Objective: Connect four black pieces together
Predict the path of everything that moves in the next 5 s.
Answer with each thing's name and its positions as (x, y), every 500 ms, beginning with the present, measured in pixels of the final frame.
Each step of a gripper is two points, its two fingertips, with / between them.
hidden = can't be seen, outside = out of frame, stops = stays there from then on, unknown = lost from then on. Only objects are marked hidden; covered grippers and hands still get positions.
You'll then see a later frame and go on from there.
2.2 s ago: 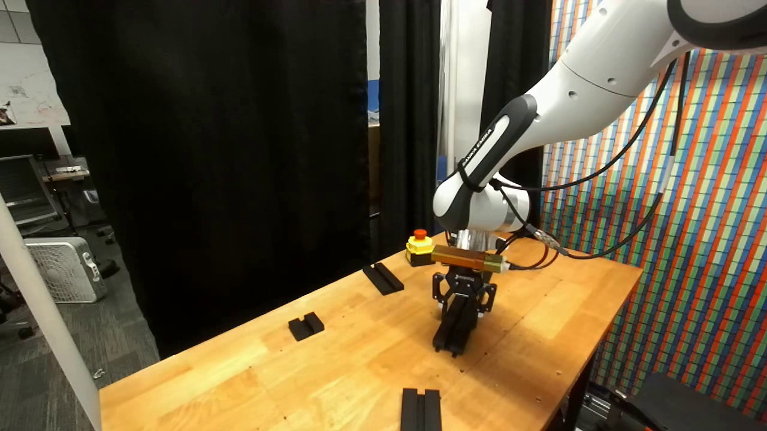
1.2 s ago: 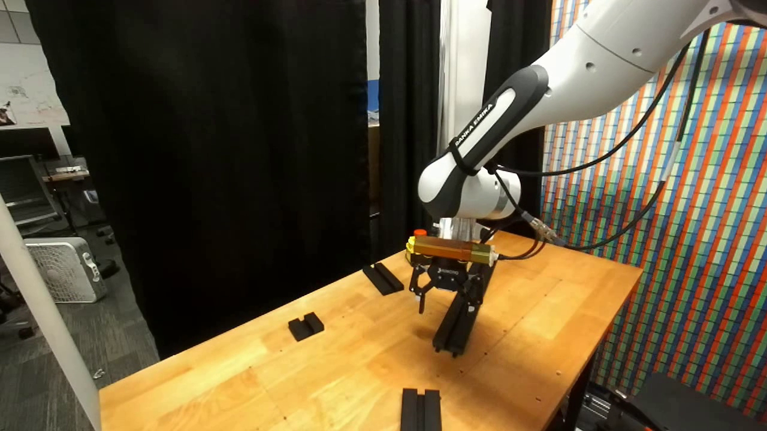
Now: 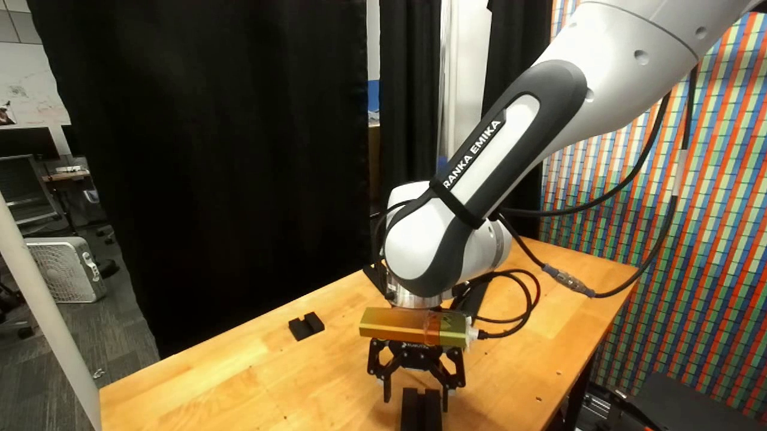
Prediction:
long black grooved piece: (421, 424) (421, 424) (421, 424) (421, 423) (420, 419) (418, 410) (418, 399) (422, 389) (427, 380) (432, 374) (436, 374)
gripper: (444, 406)/(390, 399) (451, 428)/(396, 417) (454, 430)/(399, 420) (449, 430)/(400, 421) (440, 426)/(401, 418) (439, 410)/(402, 400) (442, 396)/(408, 384) (446, 386)/(413, 374) (450, 377)/(418, 365) (455, 373)/(424, 361) (459, 373)/(427, 363)

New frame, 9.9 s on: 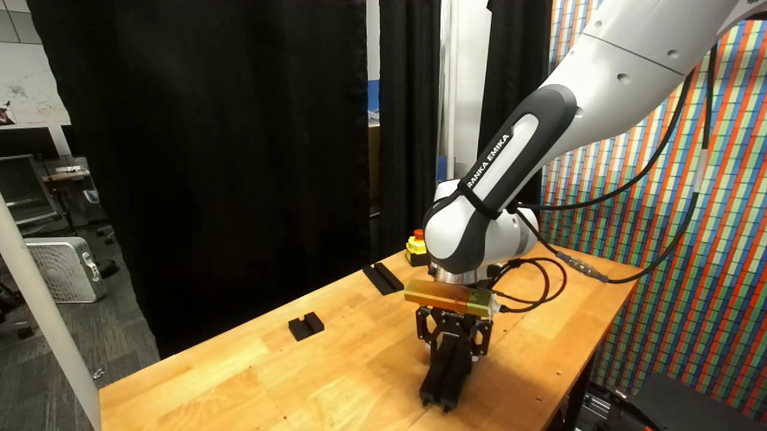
gripper: (469, 370)/(436, 361) (471, 366)/(438, 357) (468, 364)/(436, 356) (466, 363)/(434, 355) (466, 364)/(434, 355) (466, 363)/(434, 354) (465, 364)/(434, 354) (464, 364)/(433, 353) (465, 363)/(434, 353) (465, 363)/(434, 353) (474, 359)/(432, 345)

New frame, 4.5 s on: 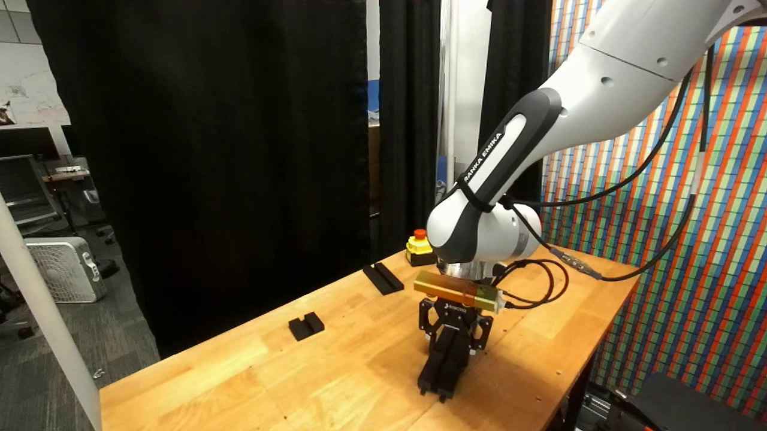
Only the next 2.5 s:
gripper: (465, 363)/(434, 353) (474, 358)/(432, 344) (503, 308)/(458, 307) (553, 238)/(509, 245) (583, 205)/(548, 214) (591, 209)/(562, 220)

